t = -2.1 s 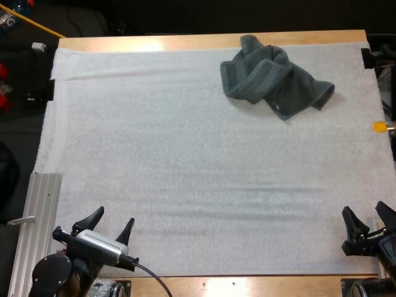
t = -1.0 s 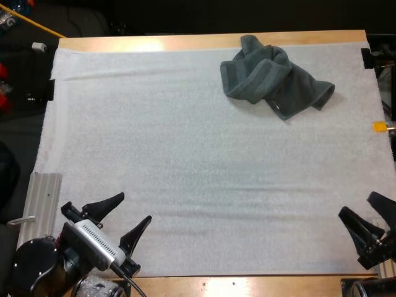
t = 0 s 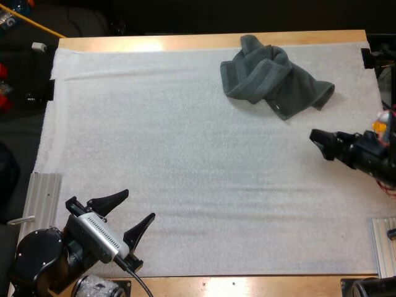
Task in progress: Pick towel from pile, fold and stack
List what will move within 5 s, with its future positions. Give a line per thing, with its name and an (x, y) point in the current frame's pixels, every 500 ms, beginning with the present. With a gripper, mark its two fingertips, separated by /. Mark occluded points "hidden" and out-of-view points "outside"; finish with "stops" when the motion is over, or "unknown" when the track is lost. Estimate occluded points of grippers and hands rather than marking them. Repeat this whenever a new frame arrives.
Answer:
dark grey towel: (256, 75) (256, 75) (256, 75) (256, 75) (256, 75) (255, 92) (254, 119) (224, 179) (223, 170) (229, 159) (229, 159)
robot's right gripper: (313, 136)/(340, 130) (272, 117)/(297, 114) (256, 90)/(279, 94) (245, 85)/(266, 91) (252, 92)/(253, 92) (254, 57)/(255, 57) (257, 95)/(258, 95) (227, 172)/(228, 172) (212, 141)/(213, 141) (211, 139)/(238, 128) (241, 173)/(268, 159)

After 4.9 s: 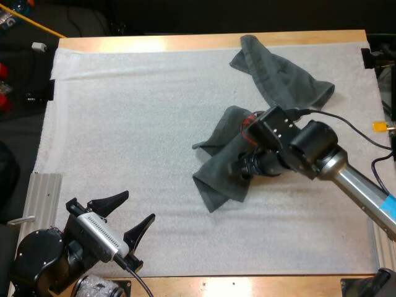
dark grey towel: (229, 159) (229, 159) (229, 159) (229, 159) (229, 159) (238, 163) (252, 169) (254, 171) (255, 173) stops
robot's left gripper: (128, 198)/(151, 217) (128, 198)/(151, 217) (128, 198)/(151, 217) (128, 201)/(151, 220) (128, 206)/(151, 223) (128, 205)/(151, 224) (139, 212)/(158, 234) (178, 210)/(192, 227) (202, 205)/(219, 208) (212, 205)/(227, 206) (217, 211)/(232, 209)
robot's right gripper: (242, 168)/(268, 154) (244, 190)/(269, 178) (241, 192)/(256, 187) (236, 197)/(250, 193) (241, 194)/(242, 194) (273, 199)/(274, 199) (315, 217)/(315, 216) (311, 215)/(312, 215) stops

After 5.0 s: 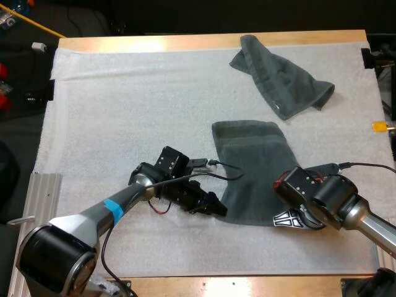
dark grey towel: (256, 174) (256, 174) (253, 176) (246, 179) (248, 217) (245, 225) (238, 214) (232, 203) (229, 194) stops
robot's left gripper: (217, 211)/(232, 209) (226, 218)/(241, 217) (231, 213)/(232, 213) (219, 183)/(220, 184) (205, 212)/(206, 213) (195, 231)/(196, 231) (193, 178)/(193, 178) (196, 160)/(197, 160) (191, 146)/(191, 146) (185, 133)/(199, 132) (174, 137)/(190, 139)
robot's right gripper: (309, 214)/(309, 213) (308, 213)/(308, 212) (305, 210)/(305, 209) (301, 179)/(301, 179) (302, 192)/(302, 192) (294, 227)/(294, 226) (268, 177)/(269, 177) (269, 152)/(269, 152) (273, 146)/(273, 146) (255, 125)/(273, 128) (282, 142)/(306, 137)

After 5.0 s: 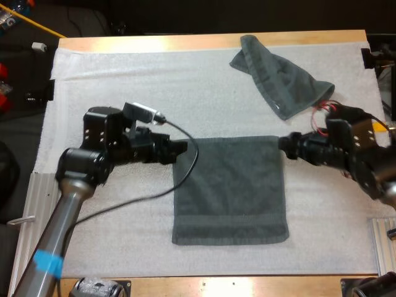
robot's left gripper: (174, 137)/(190, 139) (148, 178)/(168, 183) (137, 216)/(157, 220) (141, 229)/(161, 232) (143, 223)/(163, 225) (145, 219)/(164, 222) (145, 217)/(165, 220) (159, 227)/(176, 228) (170, 231)/(188, 230) (178, 236)/(194, 232) (184, 240)/(185, 240)
robot's right gripper: (282, 142)/(306, 137) (307, 188)/(334, 180) (313, 222)/(340, 214) (292, 230)/(316, 226) (283, 229)/(299, 227) (280, 230)/(294, 230) (285, 232)/(287, 232) (288, 234)/(289, 234) stops

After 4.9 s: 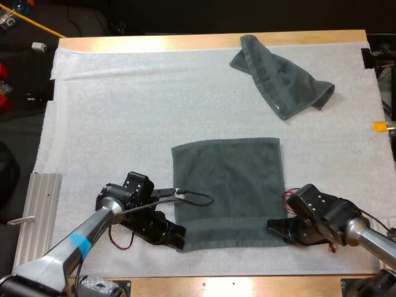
dark grey towel: (230, 194) (228, 205) (227, 194) (228, 184) (229, 178) (226, 174) (226, 174) (226, 171) stops
robot's left gripper: (185, 240)/(186, 240) (180, 246)/(180, 246) (182, 212)/(183, 212) (185, 185)/(185, 185) (186, 166)/(186, 166) (172, 157)/(172, 157) (173, 157)/(174, 156) (176, 139)/(180, 129) (161, 145)/(171, 138) (150, 192)/(171, 190) (157, 197)/(178, 197)
robot's right gripper: (289, 235)/(290, 235) (288, 237)/(289, 237) (269, 207)/(269, 207) (272, 177)/(272, 178) (281, 162)/(281, 162) (281, 154)/(281, 154) (282, 152)/(283, 154) (272, 127)/(288, 134) (286, 149)/(312, 148) (302, 159)/(333, 153) (292, 154)/(317, 152)

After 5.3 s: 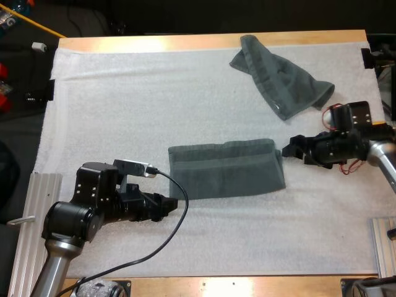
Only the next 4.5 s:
dark grey towel: (226, 170) (226, 170) (226, 170) (257, 176) (251, 177) (244, 179) (241, 180) stops
robot's left gripper: (157, 198)/(178, 197) (157, 198)/(178, 198) (156, 199)/(178, 199) (156, 199)/(178, 199) (156, 199)/(178, 199) (156, 199)/(178, 199) (156, 201)/(178, 200) (156, 201)/(178, 201) (156, 200)/(178, 200) (161, 184)/(182, 185)
robot's right gripper: (287, 154)/(308, 154) (275, 166)/(292, 166) (270, 170)/(280, 171) (312, 177)/(312, 177) (300, 172)/(300, 172) (244, 175)/(245, 175) (231, 179)/(233, 179) (217, 175)/(236, 172) (265, 186)/(288, 178) (297, 196)/(323, 188)

